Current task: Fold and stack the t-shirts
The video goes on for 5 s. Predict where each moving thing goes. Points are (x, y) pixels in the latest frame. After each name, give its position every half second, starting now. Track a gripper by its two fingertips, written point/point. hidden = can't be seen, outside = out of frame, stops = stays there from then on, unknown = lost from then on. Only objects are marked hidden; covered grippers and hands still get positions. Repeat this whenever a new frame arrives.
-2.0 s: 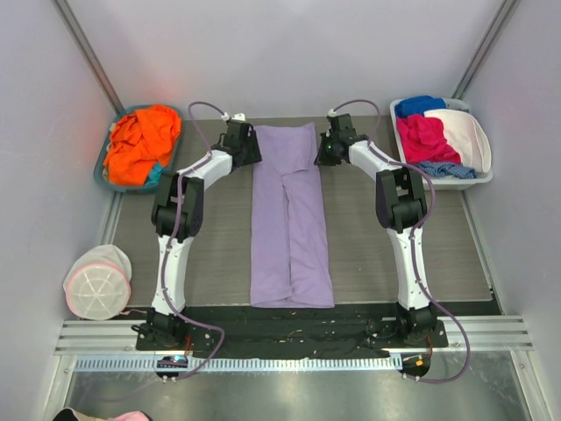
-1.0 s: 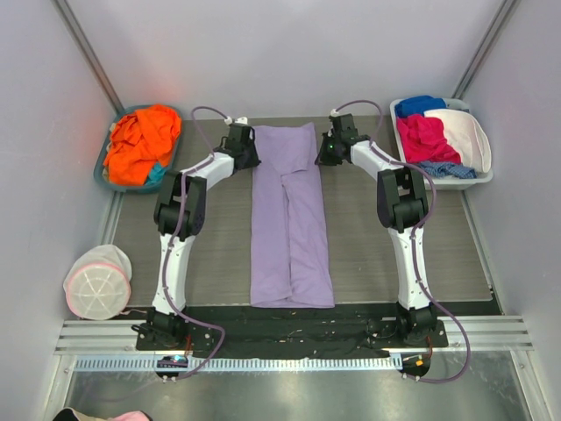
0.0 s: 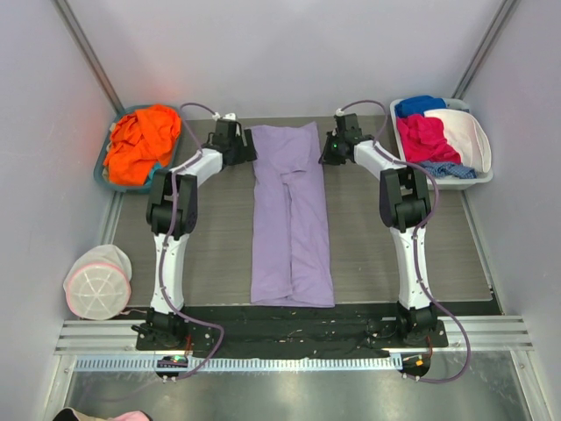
purple t-shirt: (290, 216) (290, 216) (290, 216) (290, 216) (290, 216) (290, 216) (290, 216) (290, 214) (290, 204) (288, 187) (288, 183)
robot's left gripper: (234, 161)/(255, 156) (222, 160)/(246, 152) (232, 226)/(257, 216) (235, 262)/(258, 254) (250, 286)/(269, 283) (259, 293)/(273, 291) (254, 297)/(261, 296) (259, 288)/(259, 288) (257, 265)/(257, 265) (268, 214)/(268, 214) (265, 195)/(265, 195)
robot's right gripper: (322, 162)/(323, 163) (330, 162)/(340, 165) (336, 208)/(352, 214) (322, 254)/(343, 260) (328, 281)/(347, 287) (327, 290)/(343, 296) (332, 297)/(334, 298) (327, 288)/(327, 288) (318, 260)/(318, 260) (317, 214)/(317, 214) (317, 190)/(317, 190)

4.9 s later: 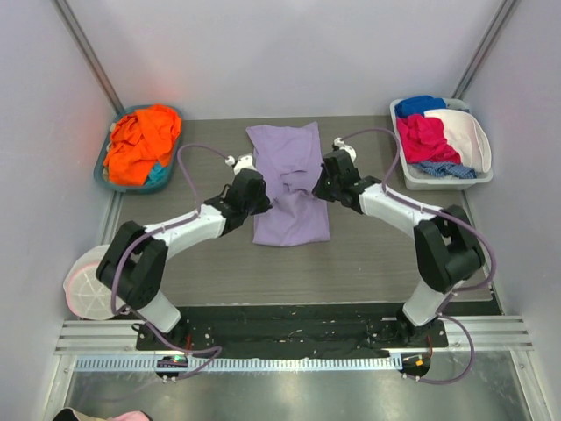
purple t-shirt: (288, 183) (288, 181) (288, 181) (288, 181) (288, 181) (289, 189) (287, 216) (286, 223) (284, 208) (286, 200) (286, 197)
robot's left gripper: (268, 200)/(268, 200) (242, 189)/(267, 180) (235, 213)/(260, 205) (239, 239)/(262, 231) (249, 238)/(264, 233) (262, 243)/(262, 243) (252, 270)/(252, 270) (249, 273)/(250, 273) (245, 224)/(245, 224) (254, 178)/(254, 178) (227, 163)/(251, 157)
robot's right gripper: (316, 191)/(316, 191) (317, 181)/(332, 185) (325, 204)/(341, 209) (325, 230)/(339, 234) (321, 231)/(331, 234) (324, 241)/(324, 241) (331, 271)/(331, 271) (328, 270)/(328, 270) (322, 223)/(322, 223) (323, 175)/(323, 175) (313, 150)/(326, 156)

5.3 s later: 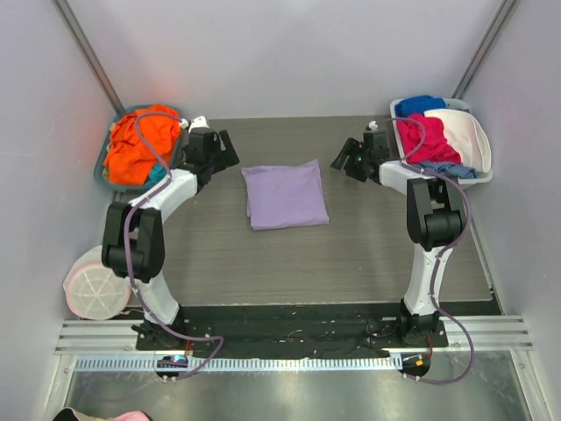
purple t-shirt: (286, 196) (286, 196) (286, 196) (286, 196) (284, 194) (291, 178) (314, 150) (337, 139) (344, 138) stops
robot's left gripper: (213, 165)/(237, 156) (226, 223)/(250, 216) (222, 236)/(246, 227) (221, 238)/(245, 230) (218, 241)/(242, 233) (213, 245)/(238, 237) (209, 250)/(234, 241) (209, 250)/(234, 242) (209, 251)/(234, 243) (210, 251)/(234, 243) (212, 241)/(238, 233)
robot's right gripper: (331, 166)/(346, 174) (328, 204)/(343, 212) (316, 216)/(332, 222) (309, 203)/(330, 209) (312, 199)/(313, 200) (320, 176)/(320, 176) (344, 148)/(345, 148) (370, 143)/(370, 143) (360, 138)/(374, 142) (363, 119)/(385, 127) (360, 144)/(386, 153)

